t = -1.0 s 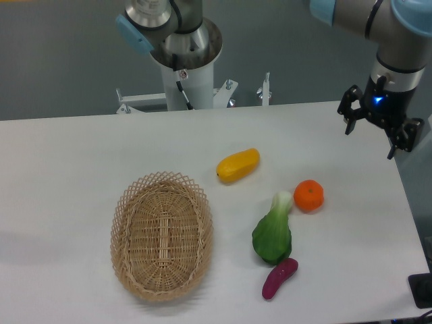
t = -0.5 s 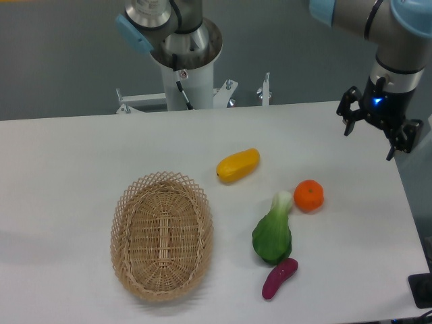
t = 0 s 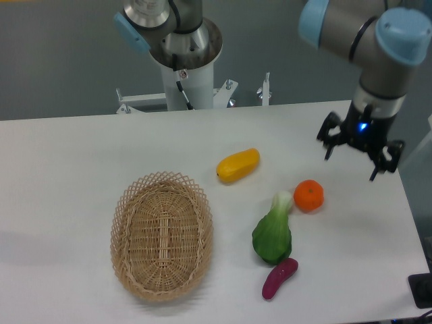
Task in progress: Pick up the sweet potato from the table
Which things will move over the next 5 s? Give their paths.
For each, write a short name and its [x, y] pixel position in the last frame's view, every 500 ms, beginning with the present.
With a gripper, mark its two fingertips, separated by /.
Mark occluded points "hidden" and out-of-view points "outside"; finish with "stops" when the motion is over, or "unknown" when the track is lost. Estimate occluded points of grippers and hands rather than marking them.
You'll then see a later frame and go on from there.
purple sweet potato: [279, 278] [279, 278] [279, 278] [279, 278] [279, 278] [279, 278] [278, 280] [281, 281] [284, 273] [285, 240] [302, 213]
gripper: [370, 174]/[329, 155] [332, 232]/[291, 217] [301, 278]/[265, 260] [300, 288]/[264, 271] [294, 286]/[259, 269] [294, 285]/[264, 271] [291, 285]/[267, 273] [288, 284]/[273, 276] [296, 282]/[280, 274] [290, 243]/[272, 234] [316, 208]/[298, 198]

